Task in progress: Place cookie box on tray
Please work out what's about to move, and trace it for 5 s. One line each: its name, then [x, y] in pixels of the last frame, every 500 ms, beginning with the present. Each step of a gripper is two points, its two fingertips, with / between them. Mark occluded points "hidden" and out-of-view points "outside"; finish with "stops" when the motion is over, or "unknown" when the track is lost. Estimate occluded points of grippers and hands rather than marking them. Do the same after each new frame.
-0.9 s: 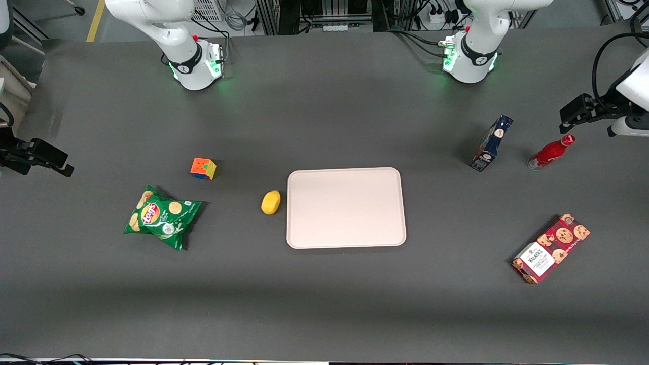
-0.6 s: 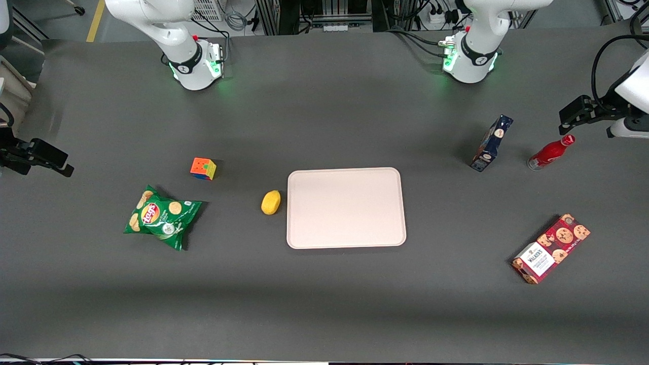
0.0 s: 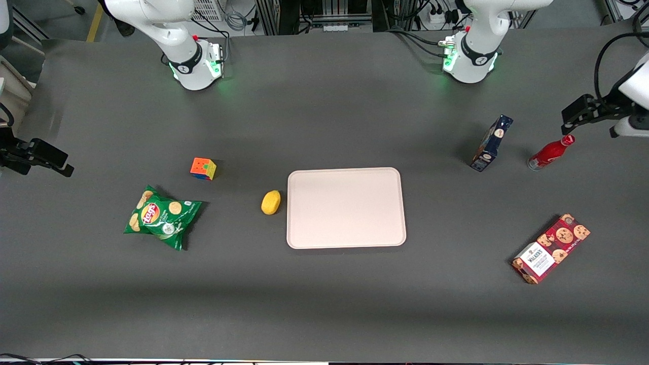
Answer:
dark blue cookie box: [492, 143] [492, 143] [492, 143] [492, 143] [492, 143] [492, 143] [501, 143] [534, 133] [491, 120] [403, 174] [395, 197]
right gripper: [563, 132]/[565, 123] [582, 78]/[586, 67] [548, 86]/[551, 76] [504, 124]/[512, 116] [490, 139]/[501, 128] [487, 145]/[500, 143] [497, 139]/[507, 142] [529, 124]/[542, 129] [487, 112]/[499, 117] [396, 175]/[410, 175] [388, 196]/[401, 196]

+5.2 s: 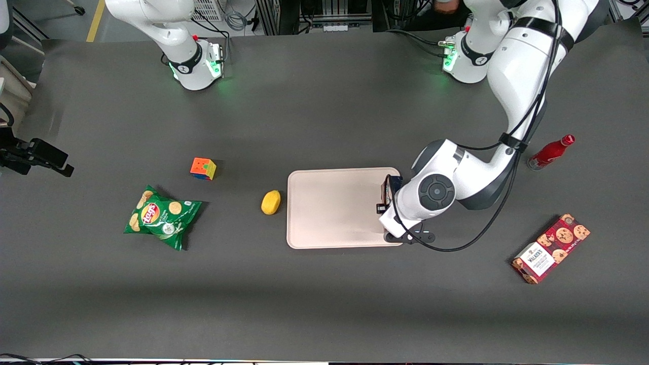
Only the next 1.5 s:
right gripper: [384, 204]/[398, 204] [387, 204]/[406, 205] [439, 179]/[455, 179] [501, 143]/[516, 141]

